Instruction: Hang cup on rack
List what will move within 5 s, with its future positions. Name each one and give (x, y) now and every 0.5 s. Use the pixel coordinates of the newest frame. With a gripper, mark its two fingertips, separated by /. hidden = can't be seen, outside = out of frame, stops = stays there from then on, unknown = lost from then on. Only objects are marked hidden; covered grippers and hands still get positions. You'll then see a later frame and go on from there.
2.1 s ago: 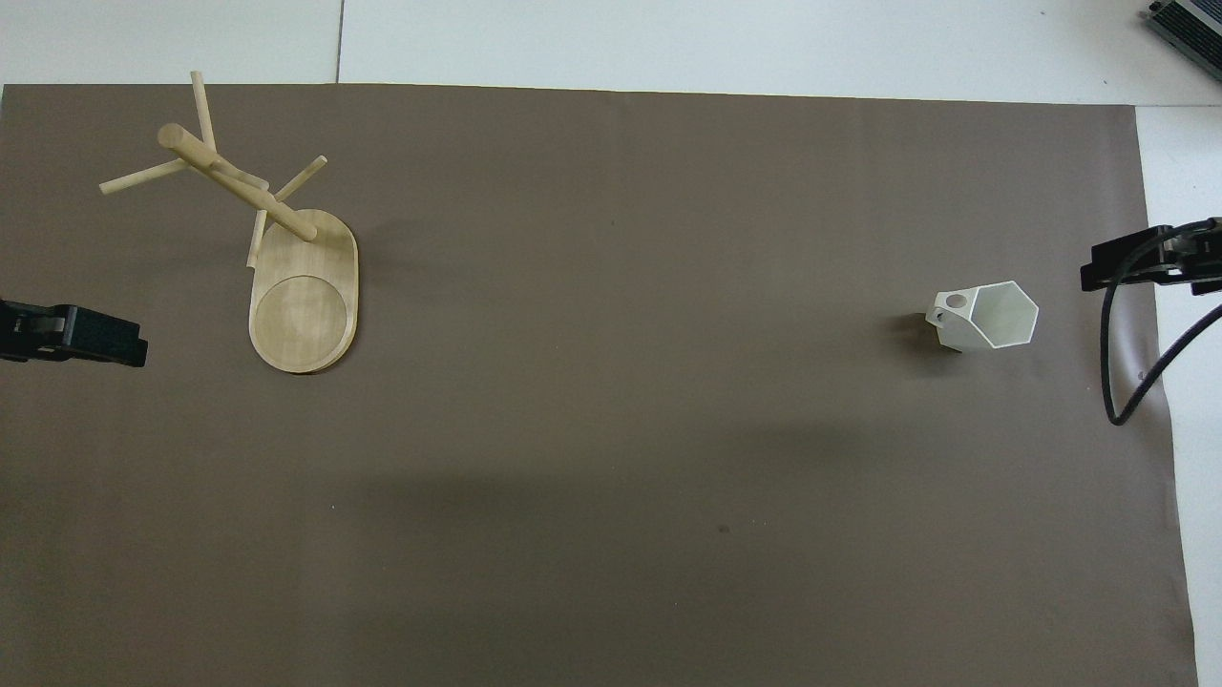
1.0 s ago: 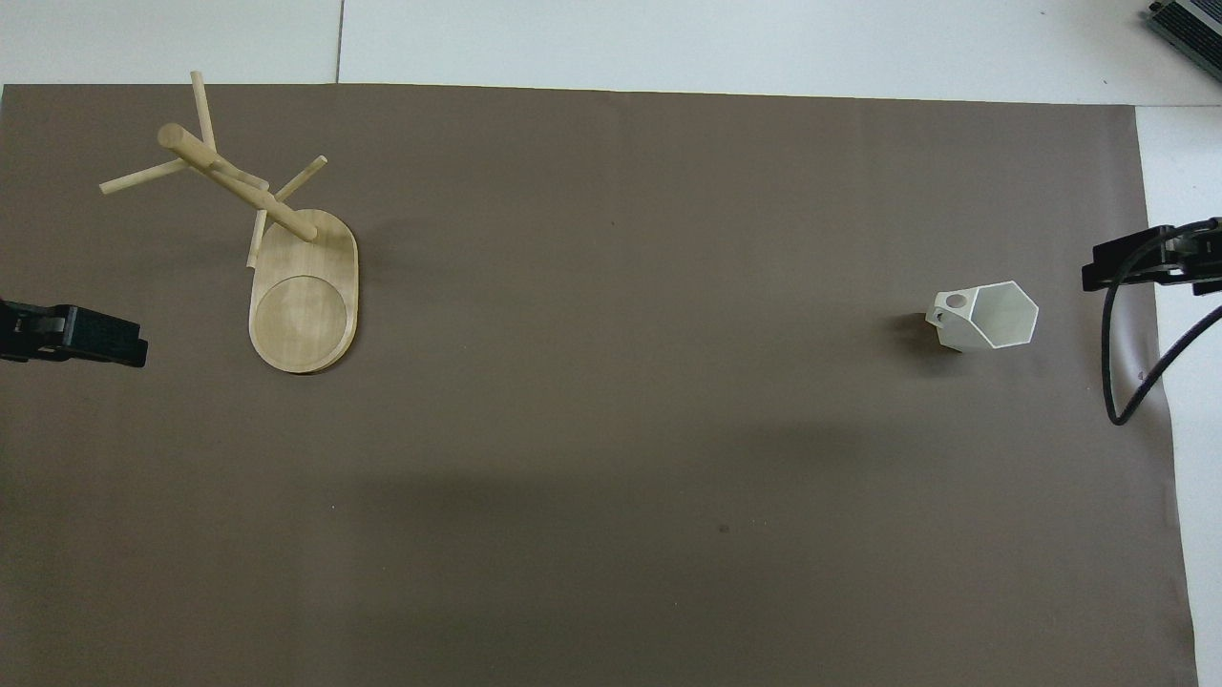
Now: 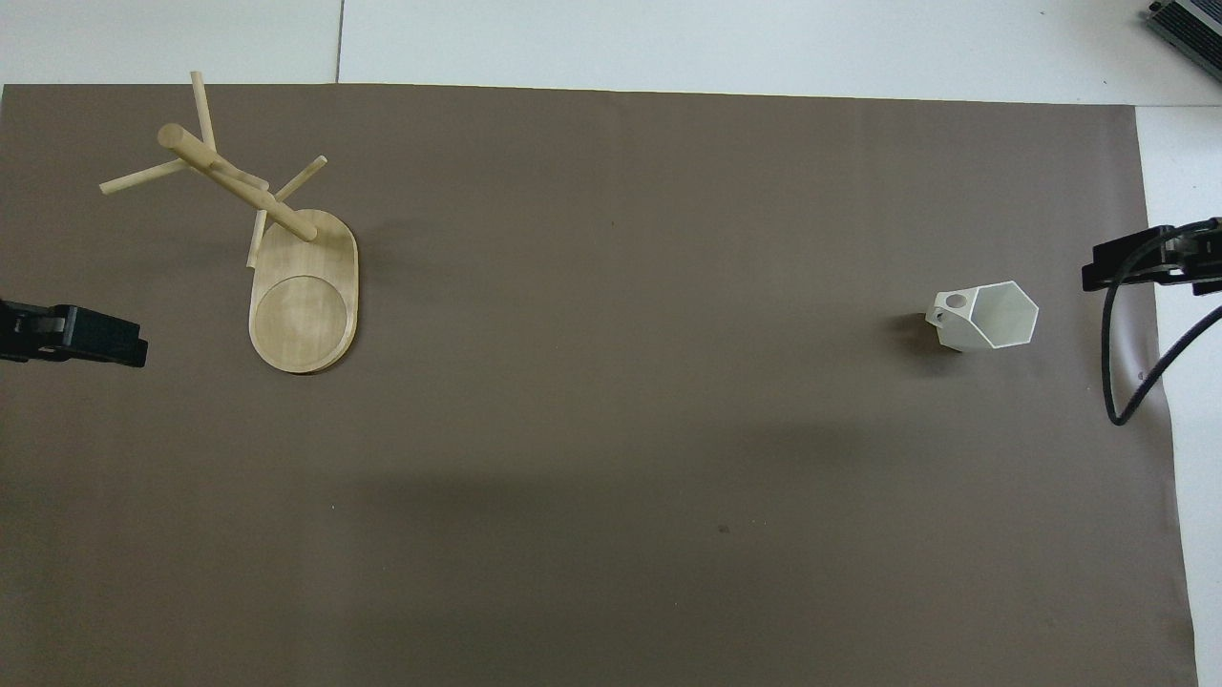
robot's right gripper: (1197, 281)/(1093, 277) (1197, 281)/(1093, 277) (1197, 281)/(1093, 277) (1192, 274)/(1089, 270) (1133, 296)/(1045, 289) (1086, 315)/(1008, 307) (1073, 318)/(998, 309) (1066, 325)/(993, 315) (1076, 330)/(1004, 315) (1073, 329)/(1002, 312) (1063, 331)/(994, 314)

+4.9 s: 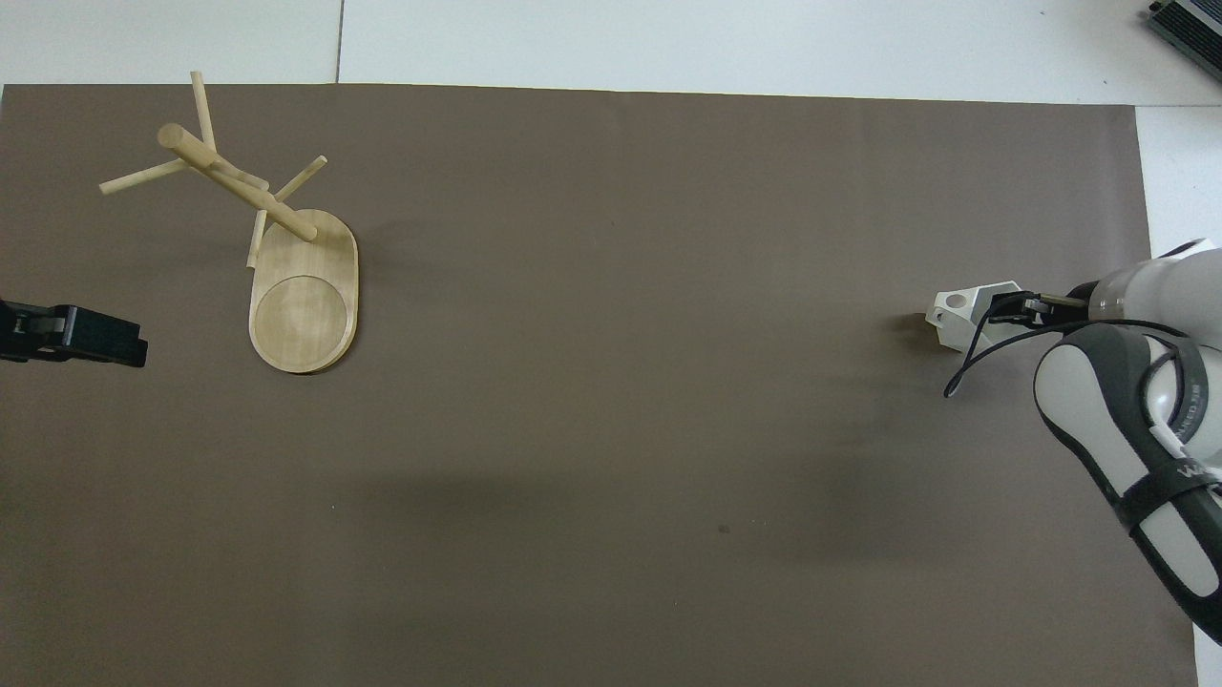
white faceted cup: (983, 317) (983, 317) (985, 318) (985, 320) (993, 309) (924, 304) (802, 312) (687, 317) (601, 285) (503, 317) (466, 339)
robot's left gripper: (137, 351)/(28, 348) (137, 351)/(28, 348) (137, 351)/(28, 348) (137, 351)/(28, 348) (137, 351)/(28, 348) (138, 351)/(28, 348) (142, 345)/(31, 355) (205, 337)/(126, 408) (226, 303)/(206, 411) (273, 285)/(272, 394) (412, 312)/(408, 416)
robot's right gripper: (1063, 331)/(994, 313) (1051, 329)/(999, 316) (1031, 329)/(1013, 325) (1022, 326)/(1019, 325) (1035, 317)/(1031, 317) (981, 306)/(977, 305) (841, 313)/(838, 312) (738, 318)/(734, 318) (654, 293)/(651, 292) (557, 323)/(553, 322) (523, 347)/(519, 347)

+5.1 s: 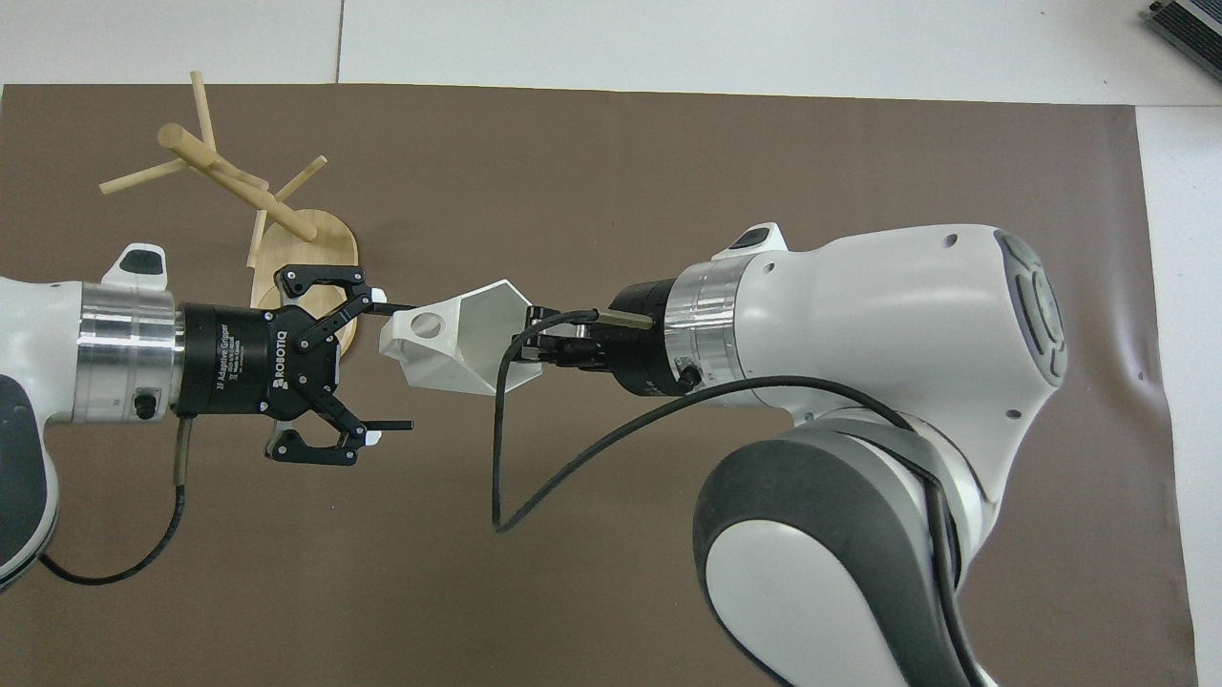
white faceted cup: (462, 342) (462, 342) (462, 342) (462, 347) (458, 347) (441, 346) (404, 347) (376, 318) (351, 285) (333, 257) (319, 232)
robot's left gripper: (411, 313)/(408, 416) (411, 306)/(412, 409) (444, 308)/(448, 411) (446, 315)/(450, 393) (443, 315)/(446, 392) (432, 316)/(436, 392) (384, 328)/(391, 398) (348, 315)/(371, 374) (324, 293)/(359, 340) (308, 272)/(350, 312) (295, 250)/(341, 285)
robot's right gripper: (522, 348)/(518, 347) (521, 348)/(517, 347) (521, 348)/(517, 347) (521, 353)/(517, 352) (525, 351)/(511, 348) (550, 347)/(501, 335) (576, 348)/(493, 328) (601, 321)/(520, 302) (676, 268)/(599, 260) (774, 230)/(697, 222) (872, 214)/(790, 209)

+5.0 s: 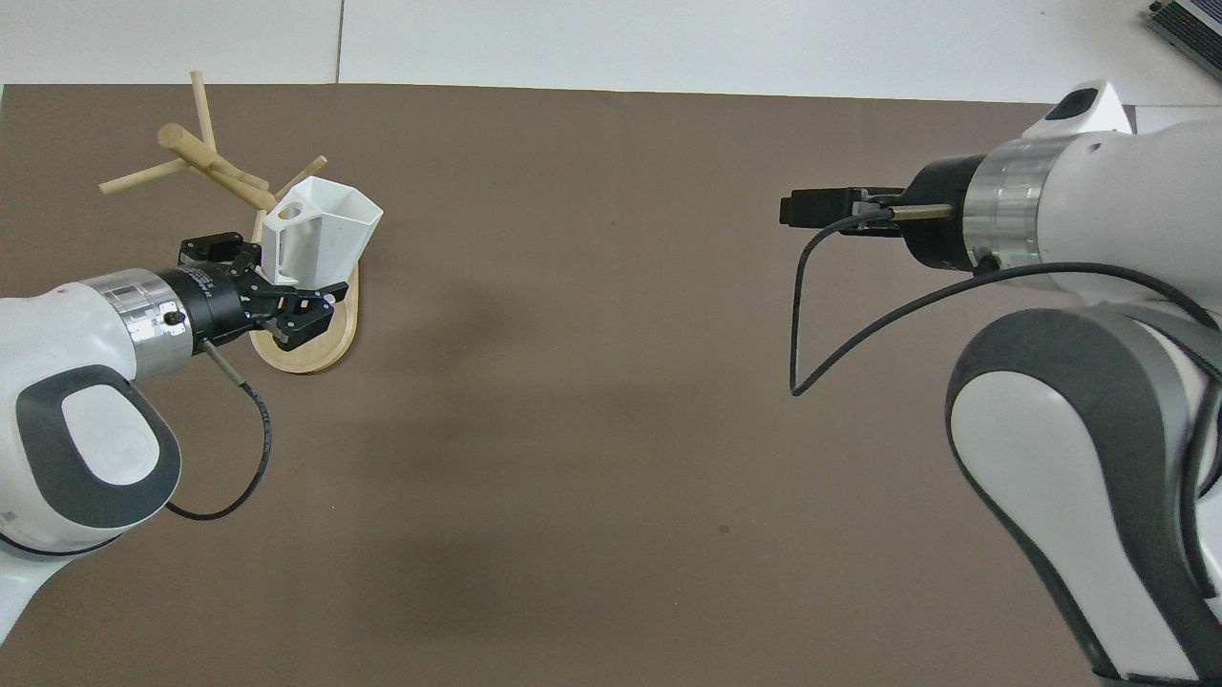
white faceted cup: (319, 233) (313, 215) (311, 206) (305, 198) (295, 191) (285, 187) (276, 187) stops
robot's left gripper: (295, 250)/(341, 286) (289, 235)/(337, 268) (290, 227)/(338, 258) (286, 221)/(335, 250) (276, 218)/(327, 242) (270, 215)/(322, 236) (261, 216)/(312, 235) (248, 215)/(308, 237) (229, 210)/(298, 240) (195, 201)/(259, 254) (140, 202)/(194, 277)
robot's right gripper: (868, 214)/(786, 208) (1000, 223)/(914, 230) (1112, 241)/(1022, 245) (1158, 250)/(1057, 260) (1160, 269)/(1059, 279) (1183, 278)/(1076, 286) (1188, 283)/(1081, 290) outside/(1123, 289) stops

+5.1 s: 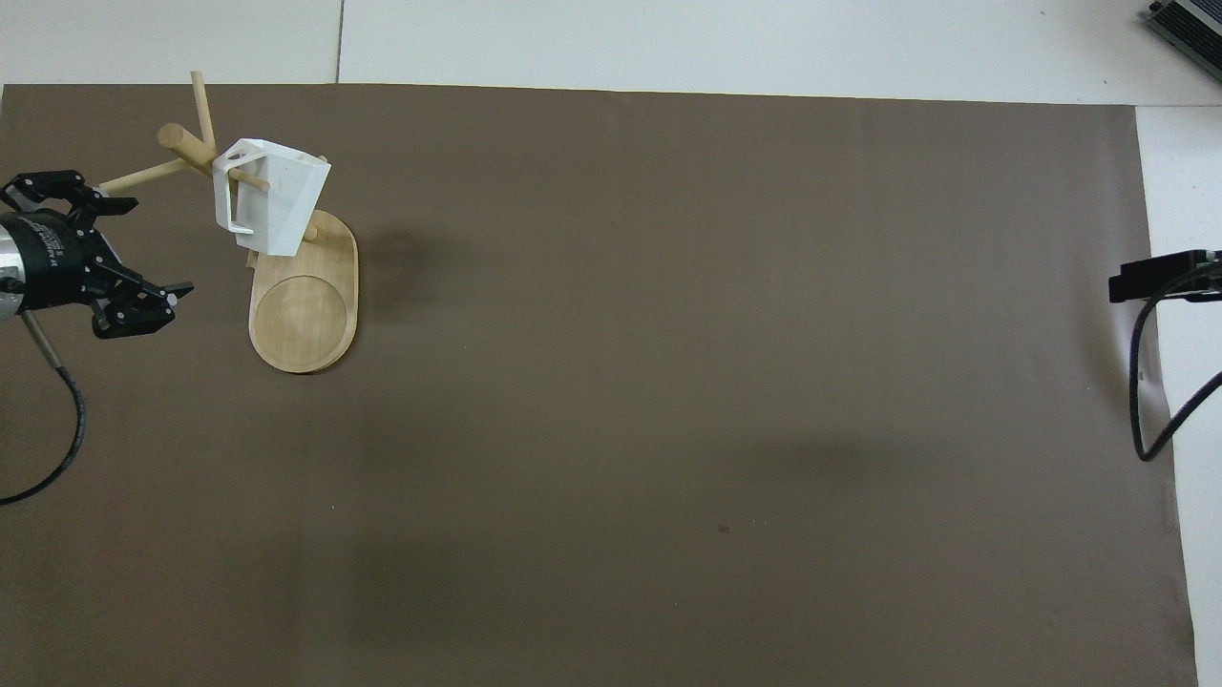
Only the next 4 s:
robot's left gripper: (133, 205)/(187, 281) (106, 222)/(133, 317) (133, 246)/(102, 337) (153, 293)/(66, 335) (126, 341)/(17, 347) (136, 339)/(26, 341) (134, 335)/(25, 335) (135, 336)/(25, 336) (148, 332)/(42, 331)

